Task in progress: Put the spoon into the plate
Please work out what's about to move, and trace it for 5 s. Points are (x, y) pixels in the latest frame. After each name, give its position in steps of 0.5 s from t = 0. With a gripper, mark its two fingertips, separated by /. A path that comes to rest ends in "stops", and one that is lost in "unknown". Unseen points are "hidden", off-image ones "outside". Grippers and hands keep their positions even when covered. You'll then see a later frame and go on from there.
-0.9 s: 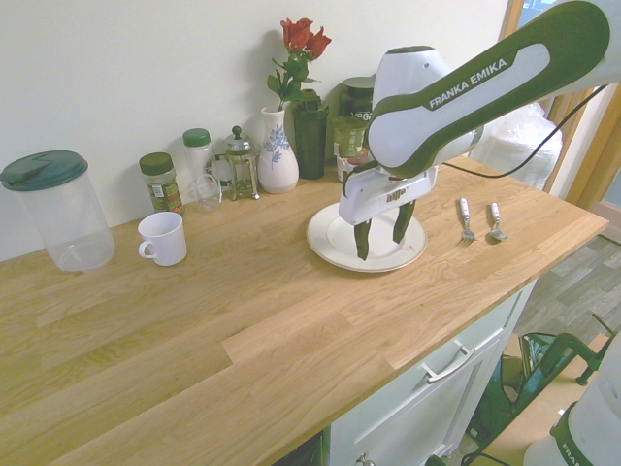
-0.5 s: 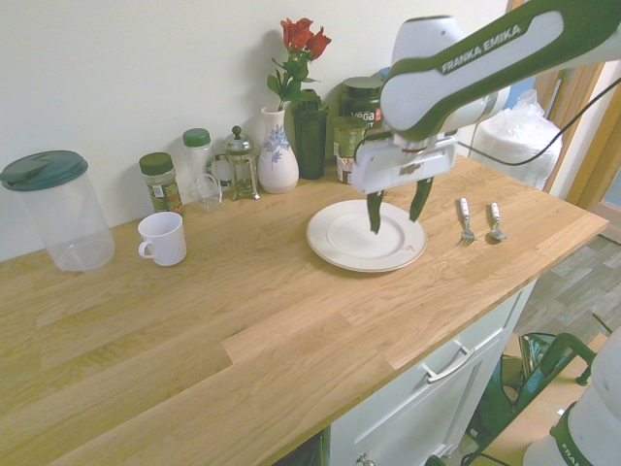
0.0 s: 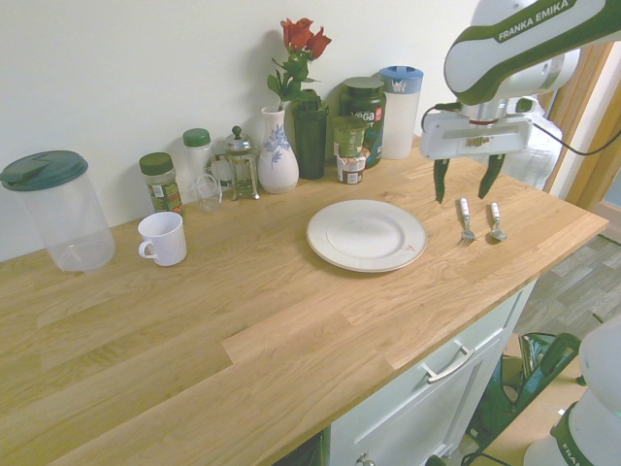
white-handled spoon: (497, 223) (497, 223) (497, 223) (497, 223) (497, 223) (500, 224) (497, 222) (489, 182) (412, 181) (399, 202) (385, 224)
robot gripper: (440, 202)/(480, 199) (478, 204)/(520, 206) (483, 210)/(524, 214) (483, 214)/(522, 218) (488, 217)/(512, 217) (493, 216)/(504, 216) (490, 214)/(501, 214) (479, 171)/(488, 171) (394, 168)/(404, 165) (380, 189)/(389, 186) (366, 211)/(375, 207)

